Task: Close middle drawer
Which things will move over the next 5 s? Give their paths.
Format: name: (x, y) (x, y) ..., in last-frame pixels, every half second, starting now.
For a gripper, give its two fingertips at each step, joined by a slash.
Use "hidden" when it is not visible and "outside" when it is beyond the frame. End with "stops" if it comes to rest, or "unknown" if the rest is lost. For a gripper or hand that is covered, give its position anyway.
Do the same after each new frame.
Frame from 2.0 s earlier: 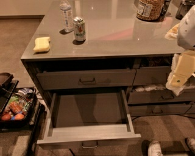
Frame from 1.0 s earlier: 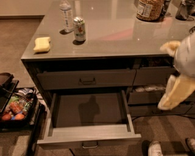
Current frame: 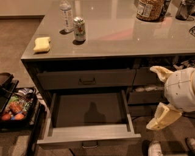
robot gripper: (151, 69)/(149, 127) (152, 71)/(149, 127) (156, 80)/(148, 129) (151, 89)/(148, 133) (149, 92)/(148, 134) (146, 98)/(154, 141) (147, 111)/(160, 152) (145, 112)/(158, 153) (139, 121)/(152, 155) (135, 130)/(145, 155) (135, 135)/(141, 155)

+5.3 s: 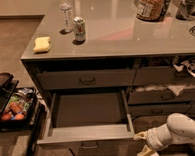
grey drawer with metal handle: (89, 121) (89, 121) (89, 121) (89, 121) (89, 121) (89, 121) (89, 120) (89, 117) (89, 109) stops
robot gripper: (134, 139)/(138, 155) (135, 143)/(136, 149) (134, 144)/(135, 147) (133, 143)/(133, 146) (131, 143)/(131, 146) (129, 143)/(129, 146) (126, 141)/(126, 143) (122, 137)/(122, 140) (115, 126)/(115, 128) (114, 127)/(114, 129) (112, 125)/(112, 127)

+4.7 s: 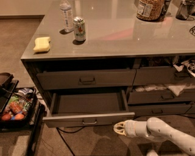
grey drawer with metal handle: (89, 108) (89, 107) (89, 105) (89, 103) (89, 100) (89, 100) (88, 98) (88, 97) stops
robot gripper: (114, 127)/(114, 129) (111, 123)/(111, 126) (110, 120)/(110, 122) (109, 118)/(109, 120) (108, 116)/(108, 118) (107, 112)/(107, 114) (107, 108)/(107, 109) (106, 105)/(106, 107) (105, 103)/(105, 105) (107, 106)/(107, 108) (115, 109)/(115, 111)

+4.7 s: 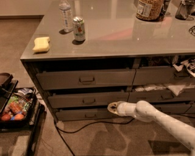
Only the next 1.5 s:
robot gripper: (108, 107)/(108, 109) (118, 110)/(118, 112) (129, 113)/(127, 115) (136, 115)/(134, 117)

